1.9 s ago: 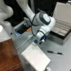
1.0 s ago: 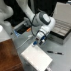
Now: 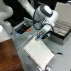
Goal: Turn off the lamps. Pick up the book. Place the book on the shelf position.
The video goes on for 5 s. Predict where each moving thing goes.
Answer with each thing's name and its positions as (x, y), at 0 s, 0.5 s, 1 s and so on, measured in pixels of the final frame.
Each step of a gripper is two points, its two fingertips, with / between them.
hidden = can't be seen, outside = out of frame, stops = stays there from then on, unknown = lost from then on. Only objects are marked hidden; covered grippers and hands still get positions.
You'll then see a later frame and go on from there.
white spiral notebook: (39, 52) (41, 48) (41, 44) (38, 40) (36, 36) (33, 34) (29, 33) (27, 33) (24, 34) (19, 36) (14, 38)
robot gripper with blue fingers: (36, 39)/(36, 40) (38, 34)/(38, 35) (39, 30)/(39, 31) (38, 26)/(38, 27) (37, 22)/(37, 23) (35, 19)/(35, 20) (32, 18)/(32, 19) (30, 18)/(30, 19) (27, 19)/(28, 20) (24, 21)/(24, 22) (19, 23)/(20, 24)

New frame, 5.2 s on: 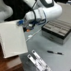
white spiral notebook: (12, 39) (7, 40) (2, 42) (1, 43) (0, 45) stops
robot gripper with blue fingers: (17, 23)/(18, 25) (11, 25)/(12, 26) (5, 26)/(6, 28) (3, 27)/(4, 29) (1, 27)/(3, 31) (2, 25)/(5, 29) (4, 22)/(7, 27) (9, 19)/(11, 23) (19, 14)/(20, 19) (27, 14)/(32, 17) (31, 17)/(36, 18)

